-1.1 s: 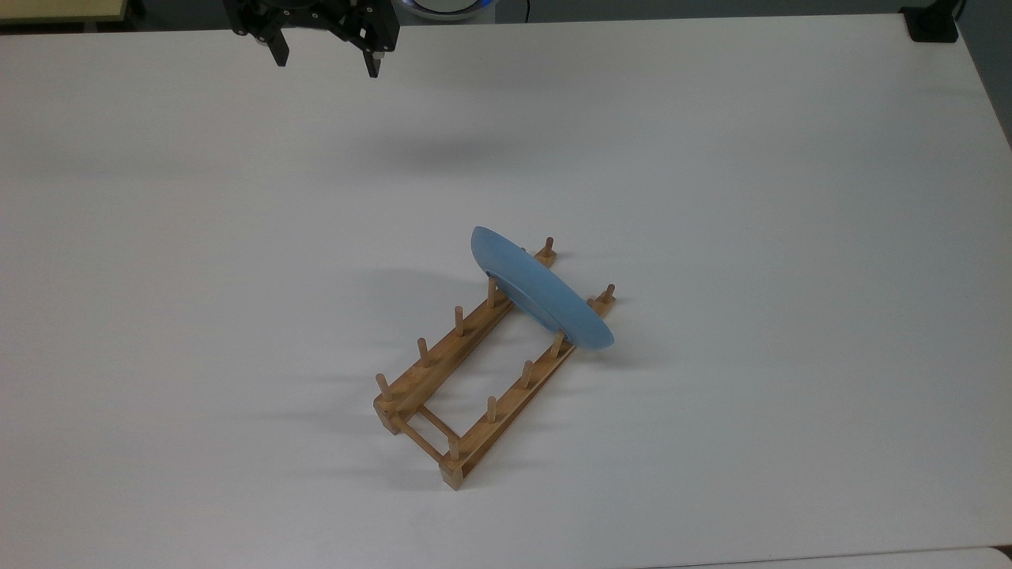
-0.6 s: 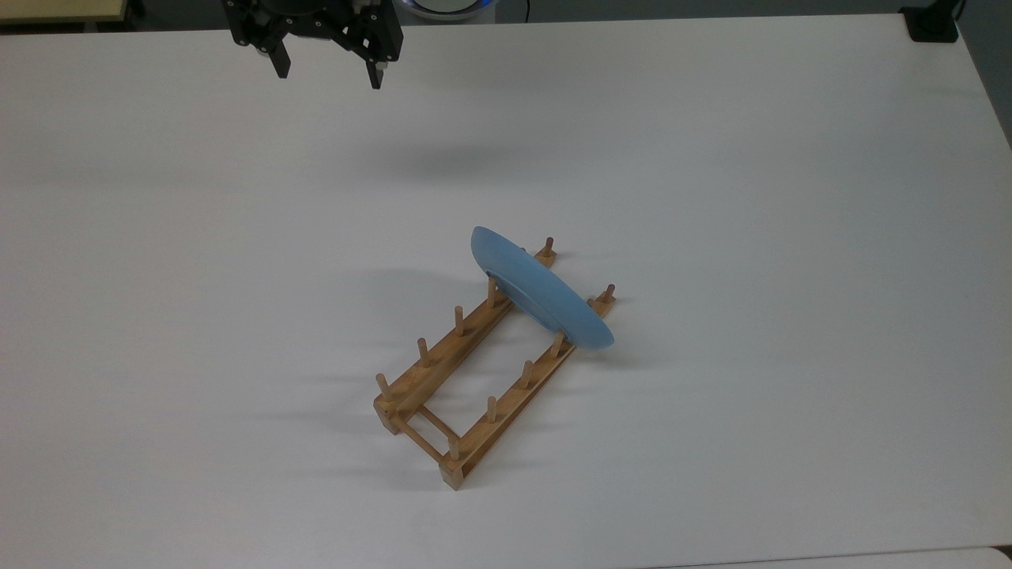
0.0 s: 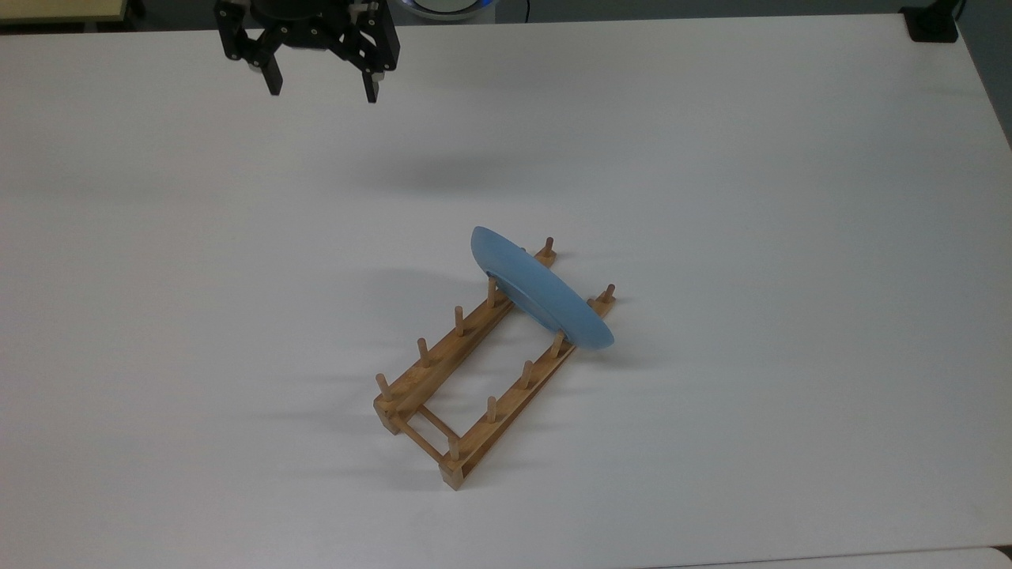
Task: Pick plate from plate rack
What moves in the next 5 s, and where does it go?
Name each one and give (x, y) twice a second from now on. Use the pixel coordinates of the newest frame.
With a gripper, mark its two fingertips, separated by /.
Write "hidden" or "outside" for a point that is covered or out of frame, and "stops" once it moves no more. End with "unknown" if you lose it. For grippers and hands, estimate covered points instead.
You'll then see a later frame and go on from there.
blue plate: (541, 289) (541, 289) (541, 289) (541, 289) (542, 289) (547, 284) (530, 260) (442, 224) (363, 175) (277, 227) (248, 241)
gripper: (281, 91)/(369, 97) (378, 159)/(469, 161) (465, 212)/(516, 212) (487, 235)/(528, 232) (498, 257)/(519, 255) (505, 255)/(510, 255) (464, 211)/(470, 211) (350, 163)/(358, 164) (291, 143)/(297, 144) (206, 195)/(210, 196) (170, 206)/(201, 216)

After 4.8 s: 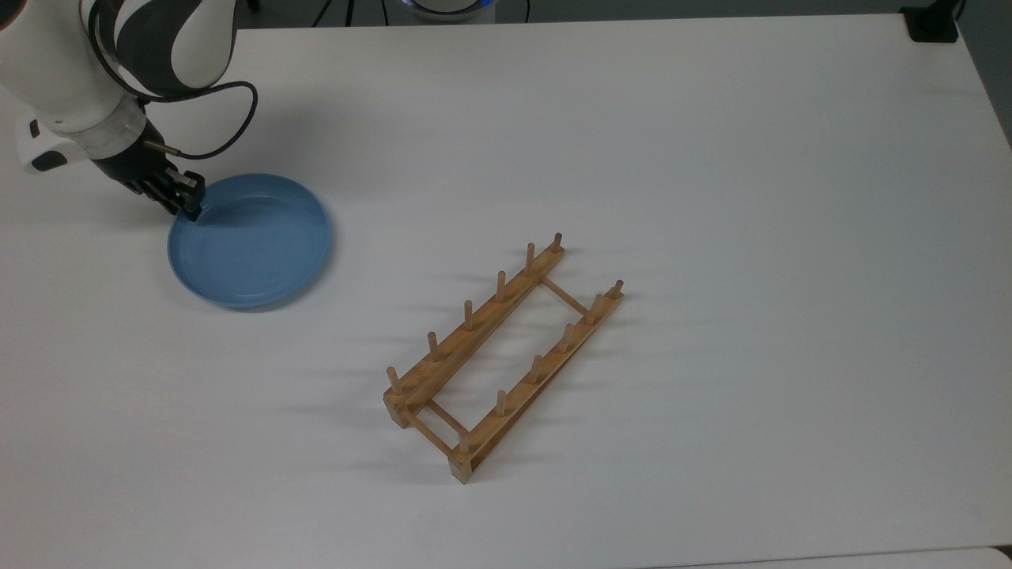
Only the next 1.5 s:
gripper: (180, 209)/(196, 214) (146, 189)/(208, 206) (295, 73)/(379, 79) (314, 67)/(399, 70)

